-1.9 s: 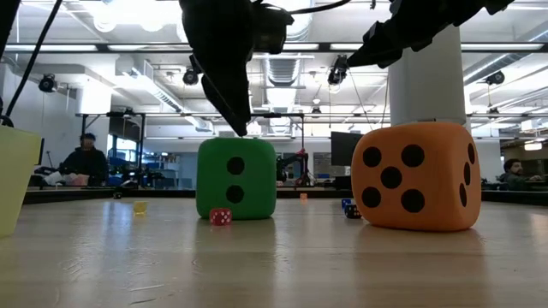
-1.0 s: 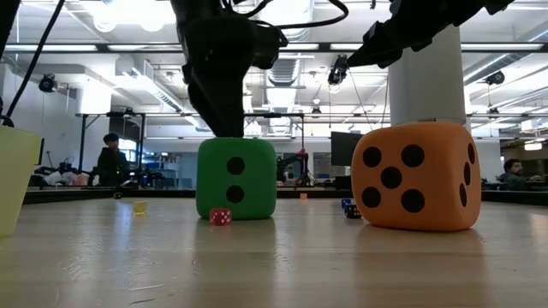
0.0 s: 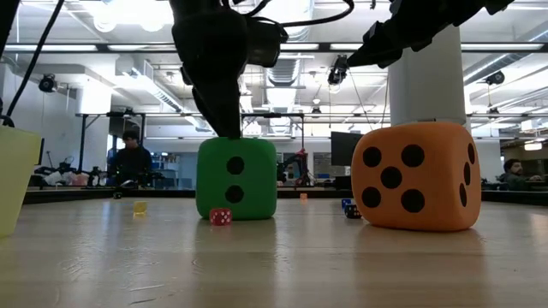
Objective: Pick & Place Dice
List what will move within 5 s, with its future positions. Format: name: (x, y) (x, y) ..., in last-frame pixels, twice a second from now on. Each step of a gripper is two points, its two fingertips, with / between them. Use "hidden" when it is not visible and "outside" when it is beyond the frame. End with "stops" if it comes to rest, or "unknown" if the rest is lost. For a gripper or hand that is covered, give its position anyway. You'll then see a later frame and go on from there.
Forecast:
large green foam die: (236, 179) (237, 179) (237, 179) (236, 179) (236, 179) (240, 179) (216, 144) (155, 101) (71, 54) (3, 15) hidden
robot's left gripper: (232, 146)/(233, 136) (235, 149)/(234, 139) (231, 154)/(231, 147) (232, 157)/(232, 150) (232, 159)/(232, 155) (235, 158)/(236, 154) (228, 132)/(227, 122) (177, 83)/(161, 54) (85, 31)/outside outside outside

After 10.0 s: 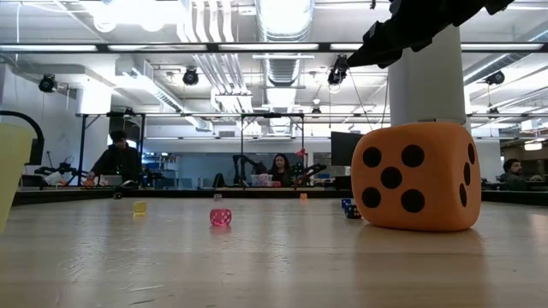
robot's left gripper: outside outside outside outside outside outside outside (49, 3)/outside (159, 28)/outside (158, 39)/outside (158, 39)/outside
robot's right gripper: (360, 56)/(350, 65) (360, 56)/(350, 65) (360, 56)/(350, 65) (360, 56)/(350, 65) (360, 56)/(350, 65) (360, 56)/(350, 65) (360, 56)/(350, 65) (360, 56)/(350, 65) (360, 56)/(349, 65) (389, 82)/(376, 93) (466, 123)/(440, 134)

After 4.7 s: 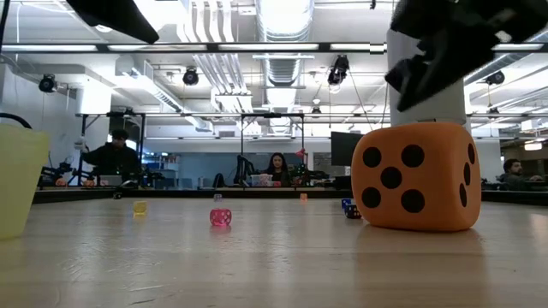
large orange foam die: (416, 176) (416, 176) (412, 176) (387, 176) (360, 176) (360, 176) (360, 176) (314, 177) (265, 176) (252, 176) (250, 179)
robot's right gripper: (426, 100)/(407, 111) (478, 143)/(453, 153) (476, 168)/(450, 178) (414, 159)/(393, 169) (418, 131)/(396, 145) outside/(484, 110) (531, 133)/(459, 148) (376, 164)/(349, 162) (307, 159)/(297, 156) (297, 159)/(291, 156) (295, 164)/(291, 159)

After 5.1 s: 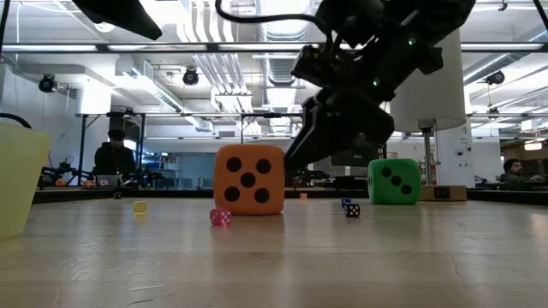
large orange foam die: (249, 180) (229, 180) (209, 180) (205, 180) stops
robot's left gripper: (161, 36)/outside (161, 36)/outside (161, 36)/outside (161, 36)/outside (161, 36)/outside (161, 36)/outside (176, 38)/outside (195, 58)/(208, 21) (198, 74)/(222, 36) (211, 85)/(238, 52) (188, 110)/(221, 92)
robot's right gripper: (290, 169)/(287, 164) (254, 178)/(257, 172) (247, 171)/(251, 166) (243, 167)/(244, 165) (255, 143)/(254, 144) (312, 47)/(304, 57) outside/(342, 9) stops

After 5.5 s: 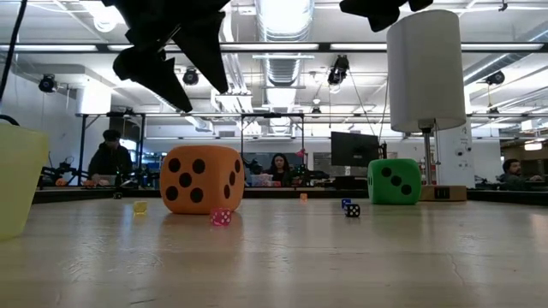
robot's left gripper: (191, 109)/(224, 91) (195, 105)/(231, 77) (188, 122)/(232, 108) (176, 143)/(222, 133) (180, 148)/(227, 138) (185, 152)/(231, 143) (185, 152)/(229, 143) (187, 160)/(232, 152) (178, 161)/(223, 156) (179, 150)/(221, 147) (183, 150)/(222, 147)

